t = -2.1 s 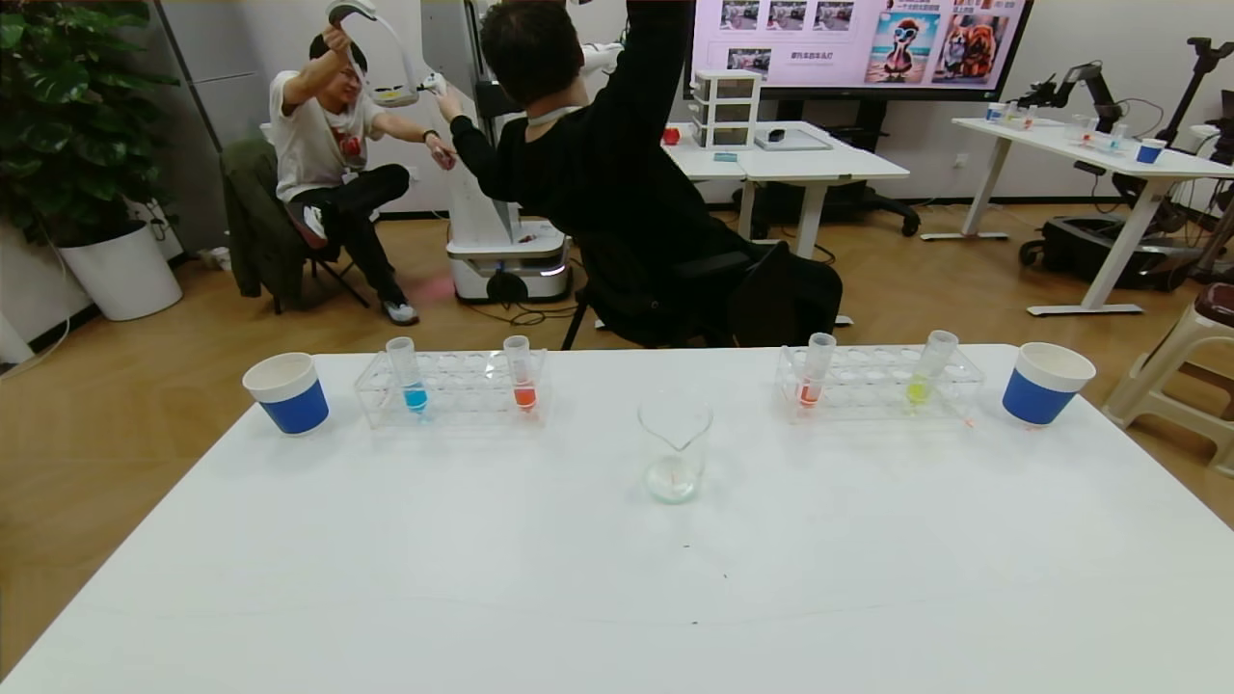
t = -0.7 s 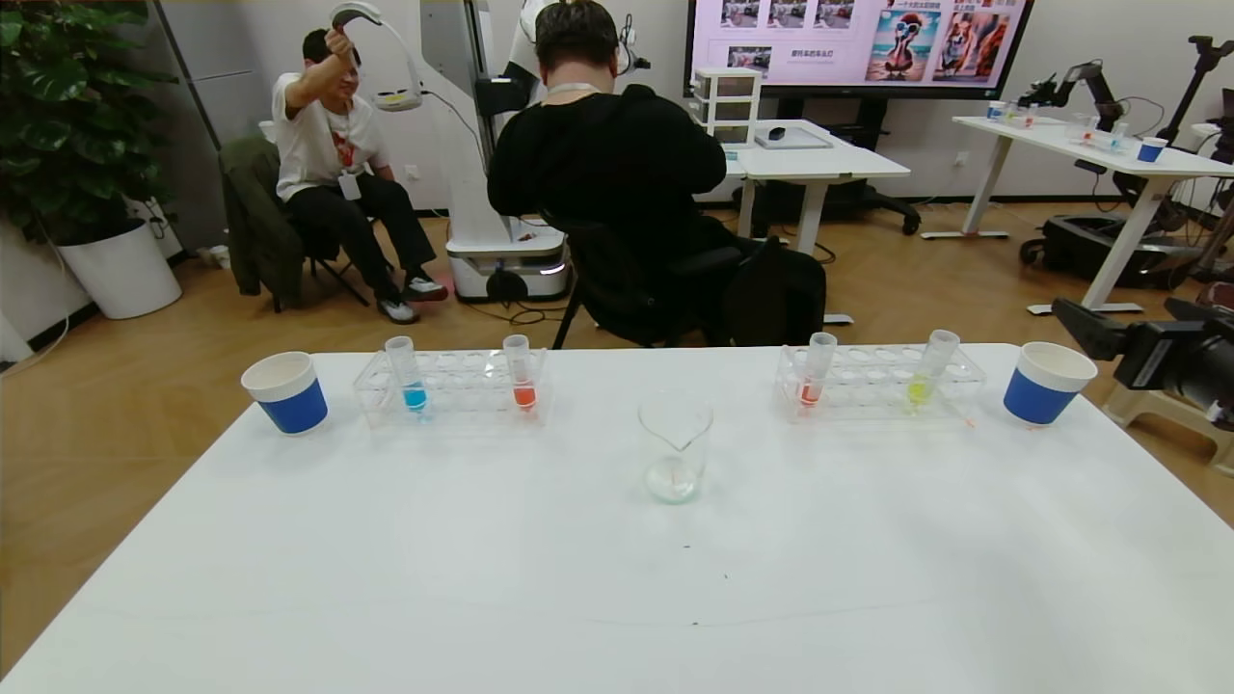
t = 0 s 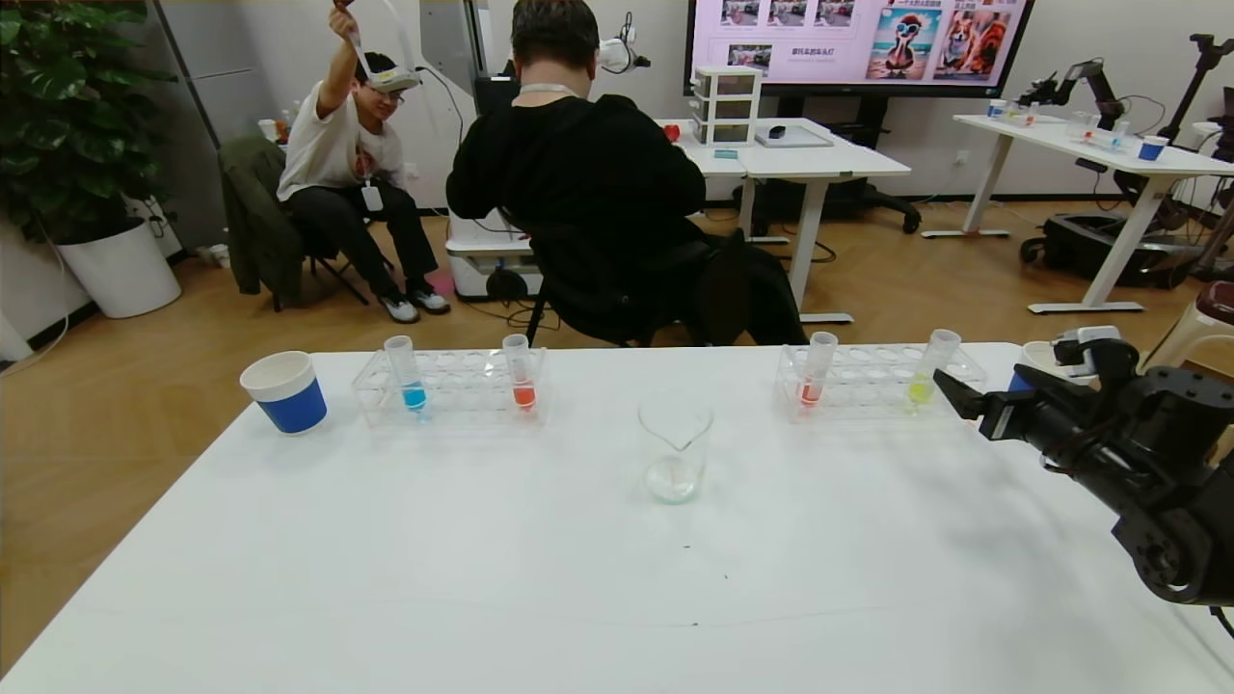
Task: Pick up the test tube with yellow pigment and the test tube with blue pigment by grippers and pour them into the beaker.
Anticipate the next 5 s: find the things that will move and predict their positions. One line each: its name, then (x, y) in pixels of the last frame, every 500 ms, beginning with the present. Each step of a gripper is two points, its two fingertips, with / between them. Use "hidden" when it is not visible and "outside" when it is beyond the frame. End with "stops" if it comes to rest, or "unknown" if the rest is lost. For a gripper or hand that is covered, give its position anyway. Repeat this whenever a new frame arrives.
test tube with yellow pigment: (929, 372) (929, 372) (933, 366) (938, 359) (947, 344) (949, 303) (862, 271) (776, 283) (702, 295) (704, 310) (700, 308)
right gripper: (937, 374)/(1018, 368) (905, 361)/(980, 352) (909, 348)/(974, 343) (916, 335)/(969, 335) (928, 315)/(972, 319) (928, 276)/(971, 279) (837, 246)/(883, 247) (747, 270)/(793, 262) (669, 294)/(712, 276) (669, 315)/(690, 282) (667, 320)/(679, 287)

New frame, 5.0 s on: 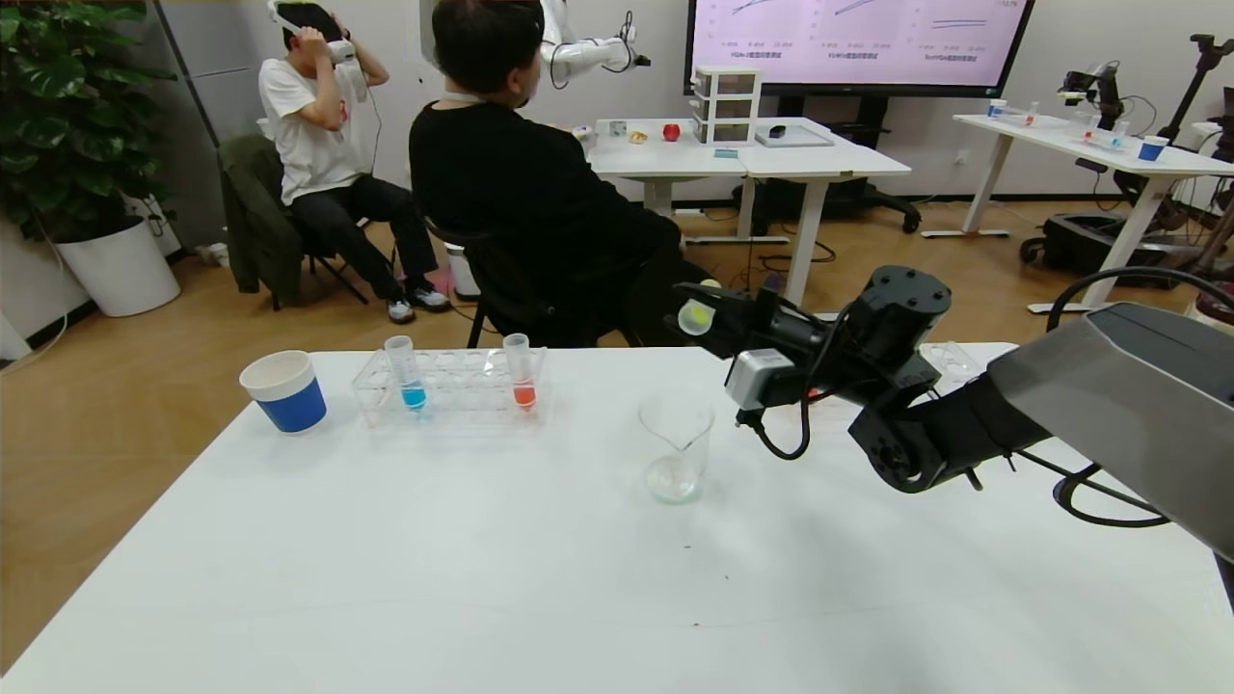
test tube with yellow pigment: (700, 308) (698, 312) (696, 316) (696, 315) (701, 313) (733, 279) (795, 227) (881, 281) (1018, 280) (1104, 302) (1093, 321)
right gripper: (667, 320)/(679, 287) (666, 325)/(675, 294) (665, 331)/(671, 302) (663, 334)/(668, 307) (669, 334)/(673, 307) (702, 288)/(722, 262) (765, 215)/(813, 193) (854, 250)/(902, 251) (992, 248)/(1039, 251) (1079, 269)/(1124, 277) (1071, 289)/(1113, 296)

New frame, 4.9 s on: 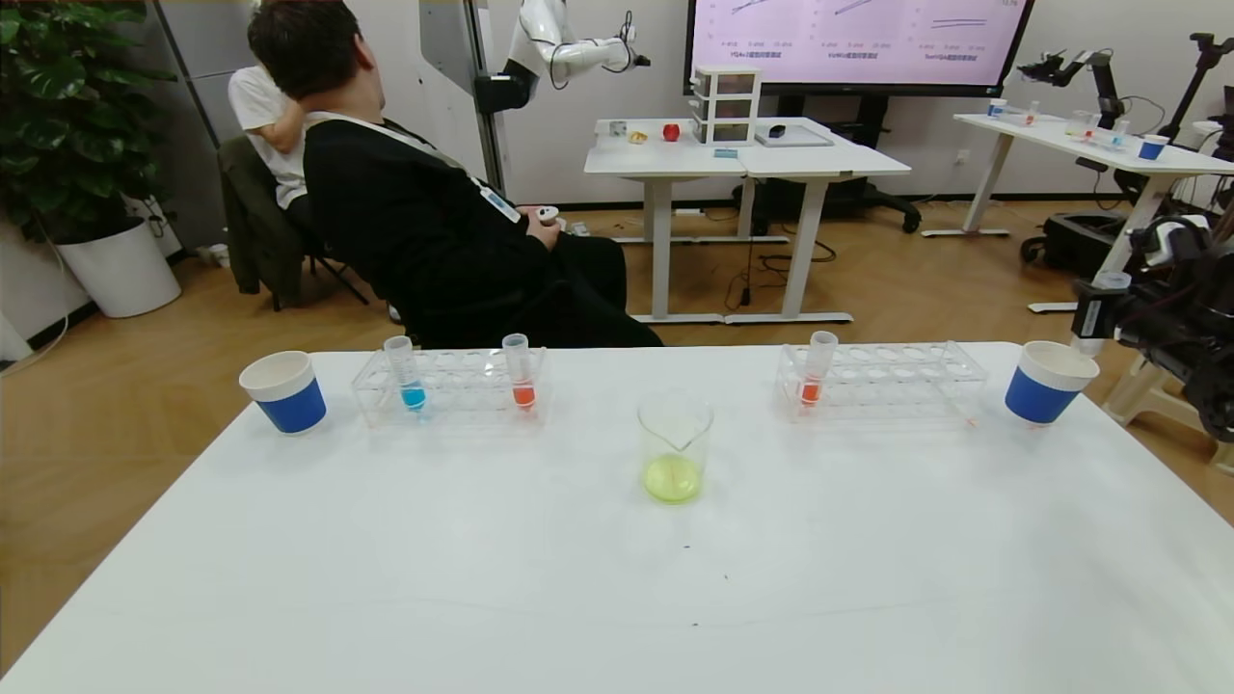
test tube with yellow pigment: (1097, 318) (1068, 342) (1040, 371) stops
right gripper: (1074, 285)/(1116, 293) (1049, 311)/(1089, 317) (1003, 314)/(1080, 317) (962, 280)/(1049, 279) (912, 239)/(1008, 235) outside outside outside outside outside outside

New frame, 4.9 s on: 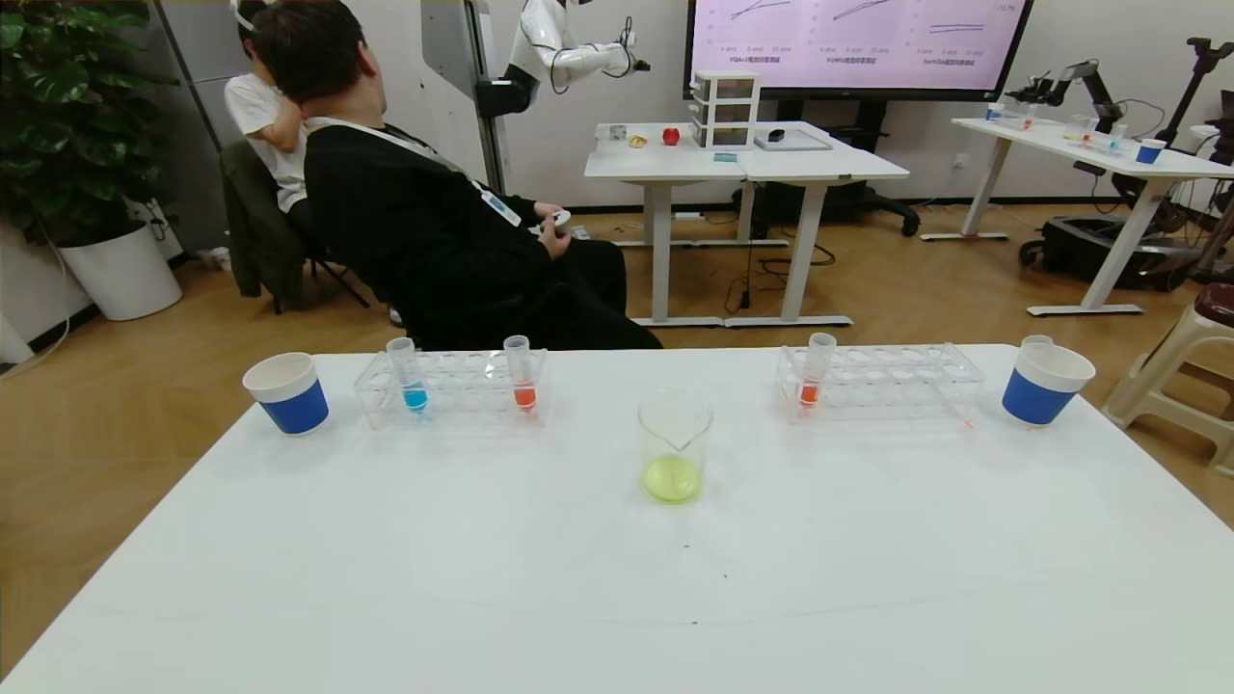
test tube with blue pigment: (407, 378) (407, 378) (407, 378) (407, 378) (407, 378) (407, 378) (407, 378) (407, 378) (407, 378) (406, 374) (405, 348)
left gripper: outside outside (0, 318)/(133, 339) (222, 295)/(336, 301) (308, 341)/(402, 345) (337, 356)/(422, 359) (349, 359)/(430, 359) (369, 355)/(444, 355) (382, 353)/(430, 353) (386, 351)/(417, 349) (383, 325)/(416, 321)

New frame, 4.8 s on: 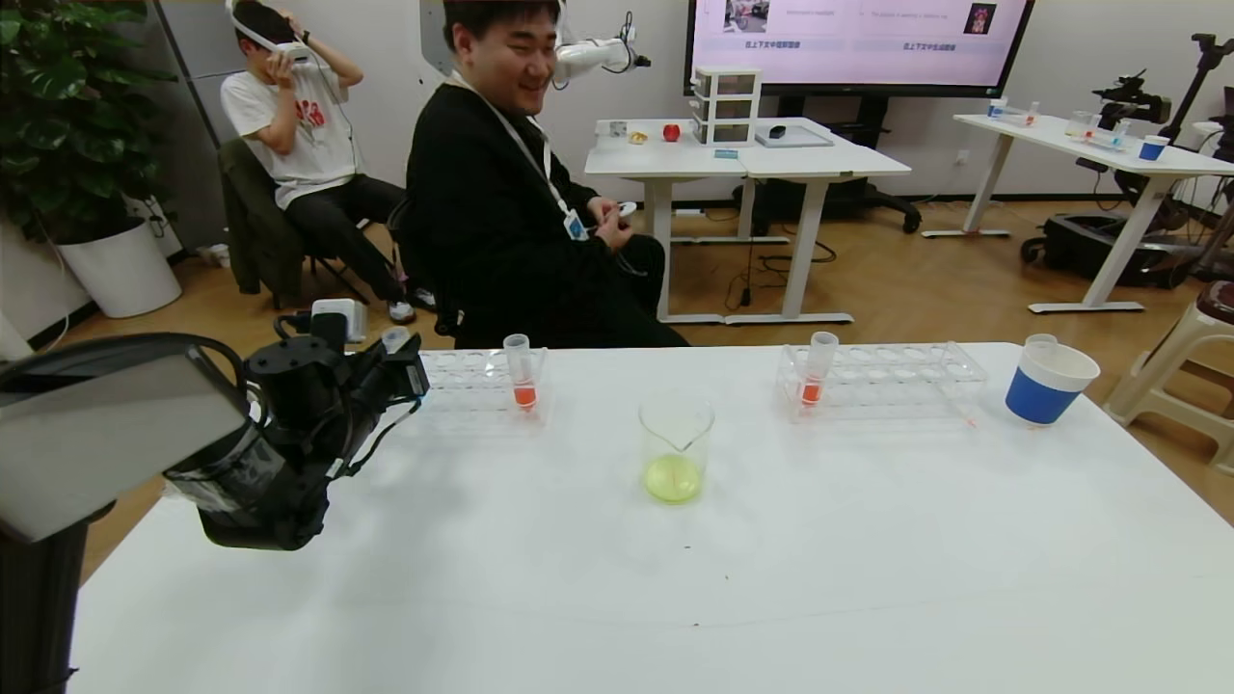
test tube with blue pigment: (407, 368) (401, 318) (433, 287) (503, 281) (596, 291) (631, 303) (645, 317) (659, 331) (655, 339) stops
left gripper: (386, 345)/(418, 341) (378, 294)/(411, 291) (412, 267)/(446, 262) (486, 261)/(522, 263) (585, 268)/(623, 284) (630, 283)/(658, 305) (655, 301)/(669, 327) (681, 319)/(680, 349) (679, 332)/(674, 362) (677, 342)/(668, 371) (678, 343)/(666, 372)

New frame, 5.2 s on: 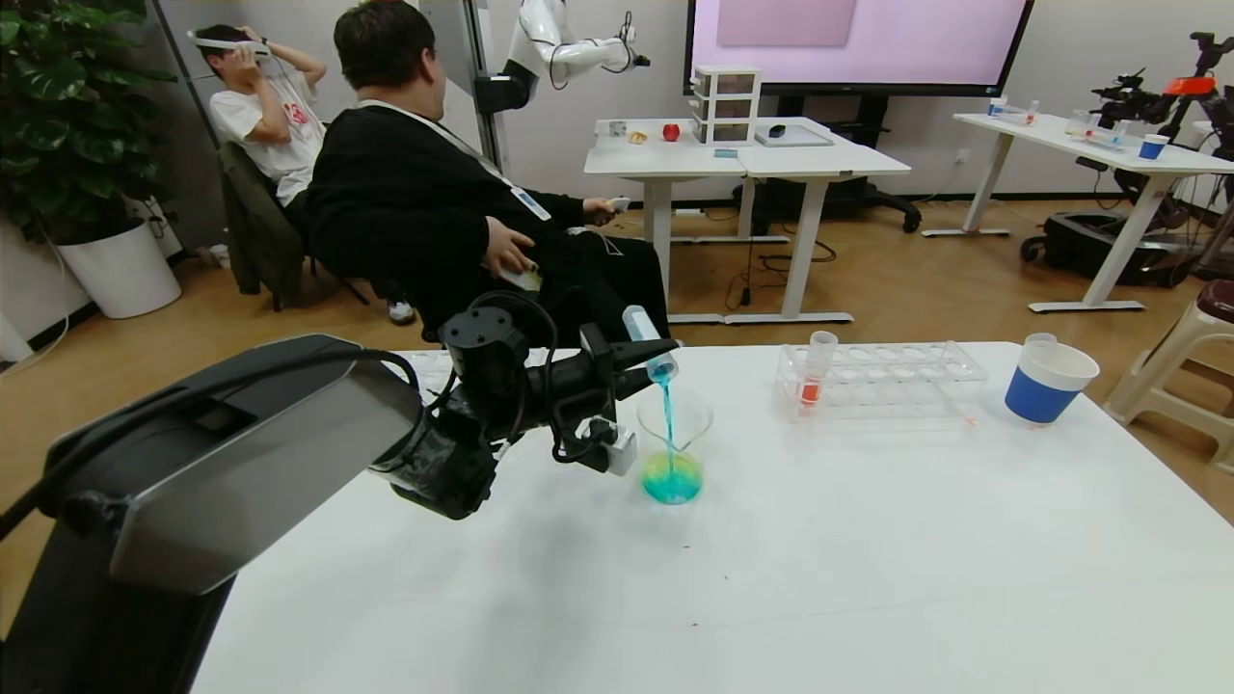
test tube with blue pigment: (650, 343) (650, 340) (650, 320) hidden hidden (405, 272) (292, 281) (245, 299) (262, 326) (275, 347) (284, 366)
left gripper: (677, 343)/(665, 372) (677, 343)/(664, 368) (675, 312)/(669, 343) (586, 274)/(622, 294) (545, 253)/(585, 254) (430, 246)/(468, 243) (270, 254)/(310, 248) (224, 272)/(264, 264) (242, 300)/(280, 293) (243, 318)/(297, 310) (236, 330)/(312, 322)

